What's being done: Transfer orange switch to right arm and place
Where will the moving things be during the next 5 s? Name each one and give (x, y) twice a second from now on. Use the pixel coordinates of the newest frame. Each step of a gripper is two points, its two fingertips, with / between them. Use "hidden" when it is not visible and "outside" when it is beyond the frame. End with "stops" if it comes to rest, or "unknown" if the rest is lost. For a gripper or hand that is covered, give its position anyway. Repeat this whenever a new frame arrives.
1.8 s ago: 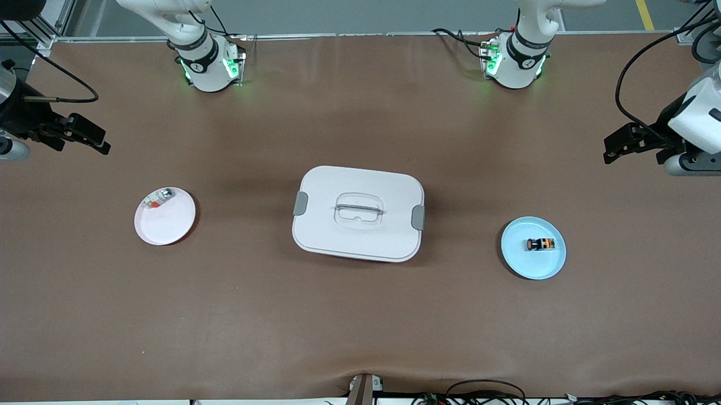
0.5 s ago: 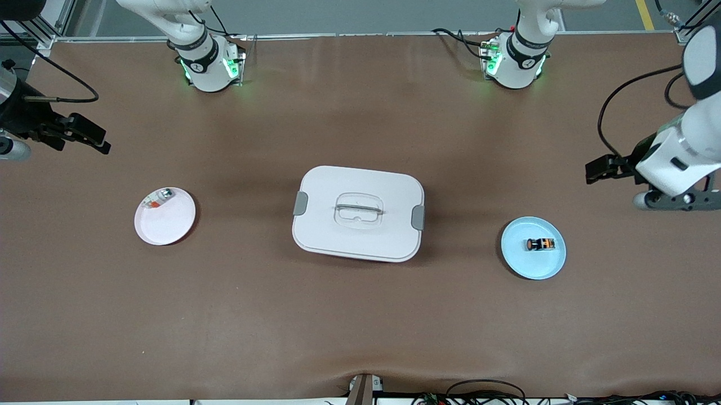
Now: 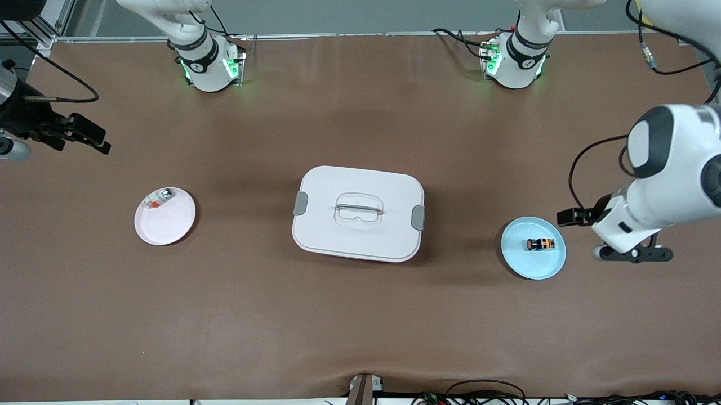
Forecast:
robot's left gripper: (561, 223)/(600, 224) (545, 239)/(580, 239) (535, 243)/(568, 243) (528, 247)/(559, 247) (525, 246)/(555, 246) (524, 246)/(554, 246) (524, 246)/(554, 246) (524, 245)/(554, 246) (524, 245)/(554, 246) (527, 245)/(549, 246) (529, 248)/(551, 249)

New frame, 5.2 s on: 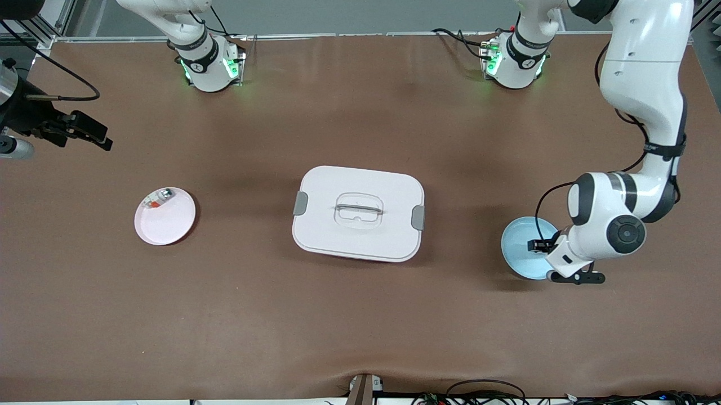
black and orange switch: (544, 245) (555, 235) (552, 219) (522, 204) (482, 198) (462, 202) (445, 197) (374, 175) (328, 152) (317, 148) (313, 148)
robot's left gripper: (533, 248)/(557, 248) (547, 237)/(572, 237) (545, 221)/(572, 219) (513, 207)/(539, 199) (476, 202)/(500, 189) (457, 218)/(476, 200) (449, 223)/(457, 196) (363, 195)/(367, 167) (323, 172)/(328, 144) (309, 169)/(313, 142) (309, 169)/(313, 142)
robot's right gripper: (67, 144)/(109, 147) (62, 140)/(104, 143) (61, 142)/(103, 146) (83, 159)/(122, 163) (100, 175)/(137, 178) (129, 179)/(159, 181) (153, 179)/(176, 179) (204, 175)/(223, 171) (258, 170)/(276, 161) (277, 165)/(296, 155) (285, 163)/(304, 152)

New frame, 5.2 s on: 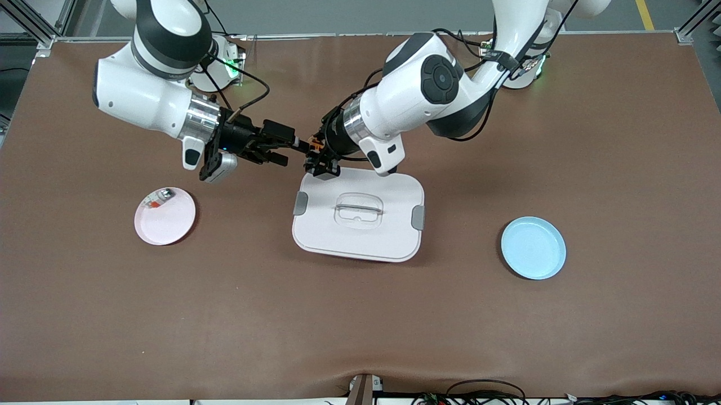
black and orange switch: (312, 149) (312, 149) (311, 149) (311, 149) (311, 149) (310, 156) (287, 168) (245, 179) (209, 192) (183, 203) (173, 215)
robot's left gripper: (309, 169)/(313, 142) (309, 169)/(313, 142) (309, 169)/(313, 142) (310, 170)/(314, 142) (310, 170)/(314, 142) (312, 174)/(317, 137) (327, 189)/(331, 152) (377, 204)/(384, 171) (435, 208)/(449, 180) (480, 210)/(508, 198) (530, 217)/(565, 217)
robot's right gripper: (289, 161)/(309, 149) (300, 158)/(322, 144) (303, 157)/(324, 143) (315, 153)/(325, 147) (315, 153)/(325, 146) (313, 154)/(323, 147) (297, 163)/(309, 153) (240, 181)/(250, 168) (197, 196)/(204, 182) (173, 212)/(176, 199) (167, 224)/(169, 212)

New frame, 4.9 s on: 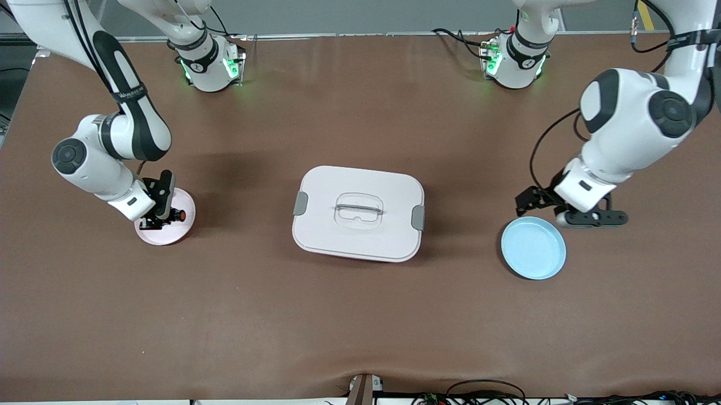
robot's left gripper: (518, 213)/(553, 213) (573, 224)/(611, 223) (598, 214)/(639, 212) (607, 209)/(649, 207) (600, 209)/(644, 207) (600, 209)/(645, 207) (615, 191)/(662, 188) (618, 162)/(666, 160) stops
robot's right gripper: (166, 223)/(168, 211) (167, 224)/(169, 212) (159, 224)/(162, 211) (156, 222)/(159, 210) (157, 223)/(161, 211) (158, 225)/(161, 213) (161, 224)/(163, 212) (162, 224)/(165, 212) (160, 231)/(167, 204) (160, 228)/(168, 201) (160, 219)/(171, 192)

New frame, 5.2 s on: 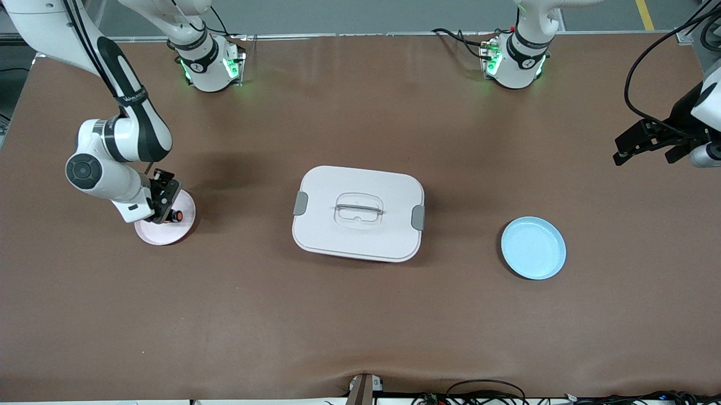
robot's right gripper: (158, 213)/(171, 187) (154, 196)/(175, 174) (142, 186)/(170, 171) (117, 176)/(150, 166) (108, 160)/(144, 155) (82, 148)/(122, 143) (72, 150)/(112, 146) (57, 151)/(96, 150) (69, 158)/(109, 153) (71, 147)/(114, 148) (62, 156)/(105, 156)

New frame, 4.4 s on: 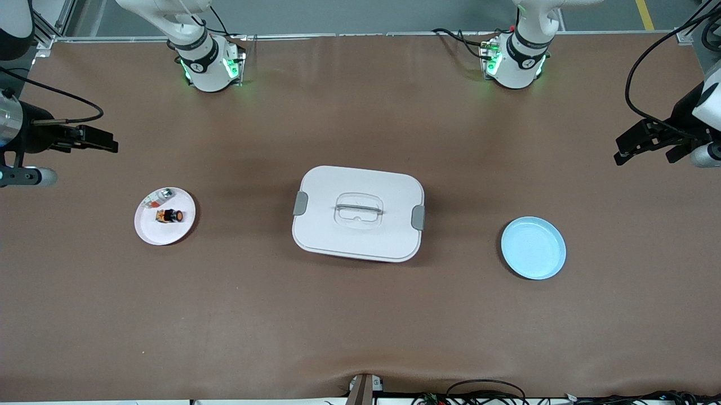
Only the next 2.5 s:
robot's right gripper: (73, 148)/(116, 148) (64, 154)/(107, 155) (62, 154)/(105, 151) (57, 145)/(102, 142) (60, 146)/(105, 143) (59, 134)/(105, 131)

